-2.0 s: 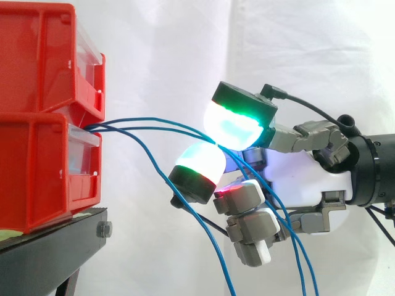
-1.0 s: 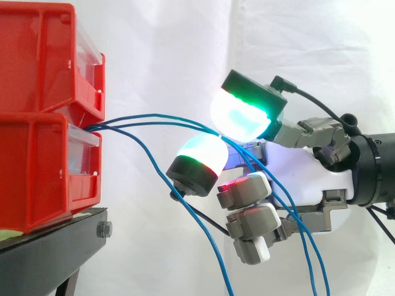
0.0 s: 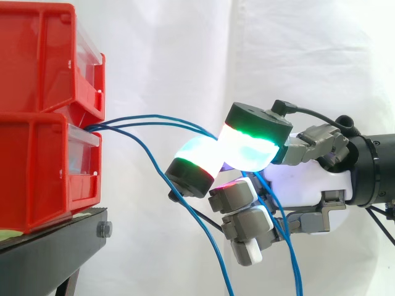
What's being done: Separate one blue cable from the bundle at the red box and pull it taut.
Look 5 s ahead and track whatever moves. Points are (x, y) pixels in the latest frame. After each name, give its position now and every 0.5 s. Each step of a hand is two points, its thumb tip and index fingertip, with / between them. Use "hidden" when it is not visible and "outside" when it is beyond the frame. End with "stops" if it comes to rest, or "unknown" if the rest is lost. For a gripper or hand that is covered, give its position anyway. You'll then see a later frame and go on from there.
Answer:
blue cable: (231, 152) (237, 152) (239, 154) (240, 155) (240, 156) (239, 156) (237, 155) (234, 154) (233, 156) (239, 150) (235, 154)
blue cable: (173, 189) (172, 190) (171, 191) (171, 191) (171, 191) (170, 190) (167, 190) (164, 190) (163, 191) (172, 189) (169, 189)
five-fingered robot hand: (241, 164)/(209, 142) (224, 142)/(209, 141) (220, 136)/(208, 141) (224, 139)/(209, 141) (229, 143)/(209, 141) (230, 142)/(209, 141) (224, 135)/(206, 141) (218, 128)/(204, 141) (219, 137)/(204, 141) (227, 136)/(207, 138) (220, 137)/(207, 140)

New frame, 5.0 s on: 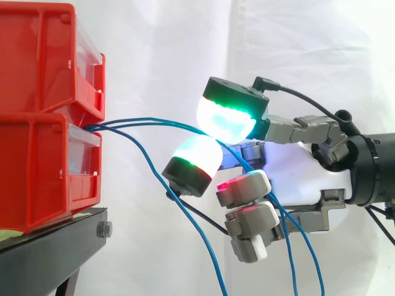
blue cable: (228, 147) (233, 150) (233, 150) (231, 151) (231, 149) (235, 149) (241, 147) (244, 145) (234, 148) (222, 150) (225, 153)
blue cable: (235, 154) (237, 149) (236, 149) (233, 151) (236, 152) (240, 151) (245, 147) (247, 145) (235, 147) (220, 149) (223, 154)
blue cable: (169, 189) (169, 189) (165, 190) (160, 190) (165, 190) (167, 191) (168, 190) (167, 190) (157, 191) (147, 191) (145, 192)
five-fingered robot hand: (220, 137)/(207, 140) (225, 134)/(206, 137) (216, 111)/(203, 137) (217, 120)/(201, 137) (215, 130)/(205, 137) (218, 134)/(208, 137) (220, 129)/(211, 136) (225, 129)/(212, 135) (229, 139)/(207, 137) (229, 146)/(203, 140) (232, 150)/(201, 141)

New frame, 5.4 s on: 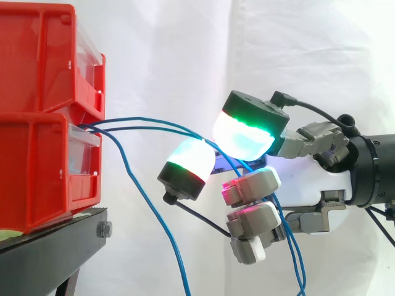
blue cable: (228, 155) (228, 154) (229, 154) (230, 154) (230, 151) (228, 145) (232, 148) (235, 154) (229, 153) (228, 153) (233, 155)
blue cable: (226, 157) (229, 157) (233, 157) (234, 156) (227, 147) (222, 140) (229, 144) (236, 152) (231, 152) stops
blue cable: (143, 192) (151, 192) (159, 192) (164, 191) (160, 190) (156, 190) (159, 191) (162, 190) (151, 190) (147, 191) (143, 191)
five-fingered robot hand: (235, 154)/(200, 142) (231, 149)/(204, 144) (226, 145)/(209, 146) (220, 139)/(212, 146) (213, 131)/(209, 140) (212, 131)/(206, 136) (222, 141)/(207, 137) (227, 144)/(209, 141) (215, 131)/(205, 141) (216, 140)/(201, 141) (219, 139)/(197, 139)

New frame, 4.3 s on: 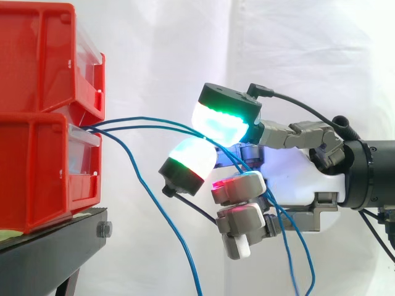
blue cable: (226, 152) (232, 155) (233, 155) (232, 155) (231, 155) (233, 155) (236, 155) (238, 155) (237, 146) (240, 143) (234, 141)
blue cable: (229, 152) (228, 150) (229, 151) (231, 153) (232, 155) (232, 152) (231, 148) (228, 144) (224, 136) (225, 139) (228, 139)
blue cable: (149, 191) (144, 191) (143, 191) (143, 191) (144, 191) (143, 191) (143, 191) (142, 191) (141, 191) (135, 193) (135, 193)
five-fingered robot hand: (214, 139)/(202, 141) (219, 140)/(198, 140) (217, 137)/(197, 140) (214, 134)/(197, 141) (211, 130)/(196, 141) (215, 133)/(200, 141) (218, 136)/(203, 141) (225, 141)/(206, 139) (231, 150)/(208, 130) (223, 131)/(206, 131) (215, 124)/(203, 128)

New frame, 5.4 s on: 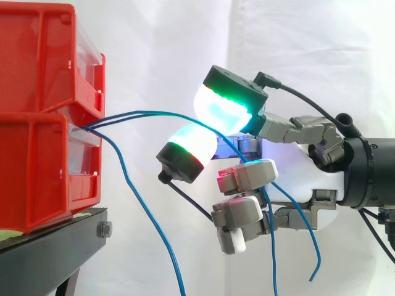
blue cable: (222, 136) (231, 139) (235, 139) (228, 140) (225, 139) (233, 140) (248, 147) (252, 156) (260, 155) (269, 154) (272, 155)
blue cable: (225, 139) (226, 140) (225, 142) (226, 142) (219, 155) (210, 172) (212, 171) (206, 176) (202, 178) (200, 178) (199, 178)
blue cable: (136, 193) (138, 192) (133, 193) (133, 193) (133, 193) (131, 193) (126, 193) (122, 194) stops
five-fingered robot hand: (214, 128)/(202, 128) (223, 133)/(203, 127) (217, 118)/(201, 127) (213, 125)/(201, 128) (212, 128)/(202, 128) (226, 132)/(214, 133) (265, 148)/(253, 151) (314, 170)/(301, 174) (330, 171)/(316, 174) (327, 167)/(313, 168) (327, 168)/(313, 169)

